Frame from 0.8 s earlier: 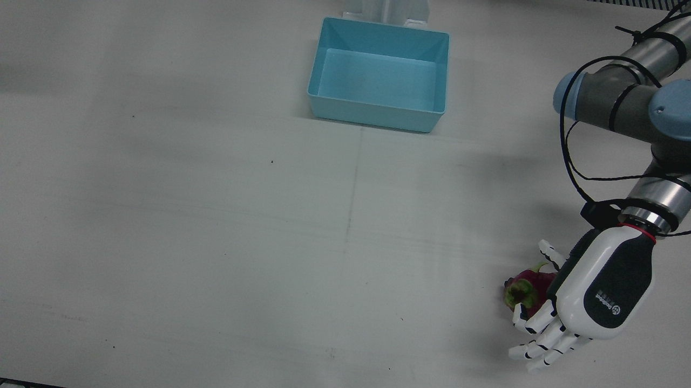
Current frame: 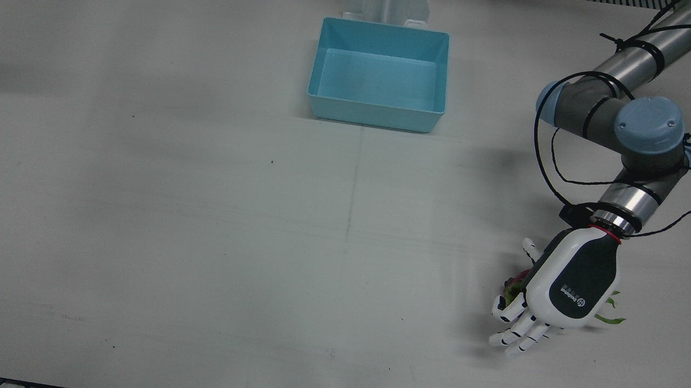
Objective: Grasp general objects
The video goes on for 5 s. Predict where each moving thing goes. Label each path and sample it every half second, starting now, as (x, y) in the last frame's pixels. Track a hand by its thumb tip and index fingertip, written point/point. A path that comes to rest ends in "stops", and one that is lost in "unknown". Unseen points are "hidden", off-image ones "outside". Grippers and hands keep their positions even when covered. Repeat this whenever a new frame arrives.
dragon fruit: (551, 295) (551, 295) (551, 295) (552, 295) (556, 293) (555, 286) (529, 268) (504, 250) (475, 212) (435, 161) (393, 107)
five-fingered robot hand: (527, 241)/(500, 299) (527, 244)/(500, 301) (525, 245)/(499, 301) (526, 247)/(498, 300) (533, 253)/(501, 303) (532, 247)/(498, 297) (517, 225)/(479, 271) (502, 202)/(461, 245) (487, 166)/(443, 197) (445, 116)/(402, 132) (399, 65)/(357, 63)

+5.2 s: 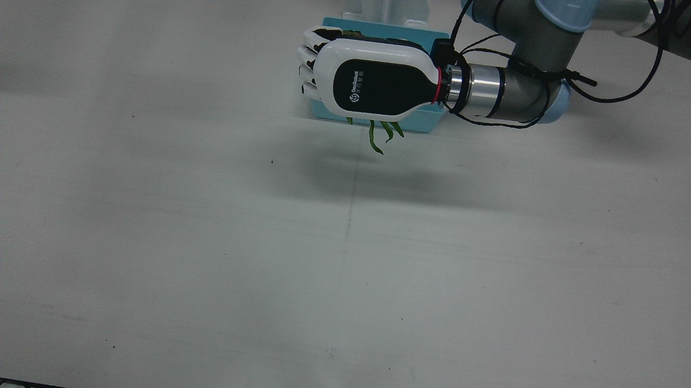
dragon fruit: (374, 82) (375, 61) (376, 39) (380, 32) (385, 33) (370, 44) (356, 55) (349, 60) stops
five-fingered robot hand: (378, 41)/(336, 31) (386, 24)/(342, 18) (394, 8)/(348, 4) (400, 3)/(354, 0) (406, 5)/(361, 1) (409, 23)/(368, 16) (411, 41)/(374, 32) (449, 104)/(413, 105) (524, 207)/(487, 230) (594, 245)/(583, 297) (665, 282)/(678, 364)

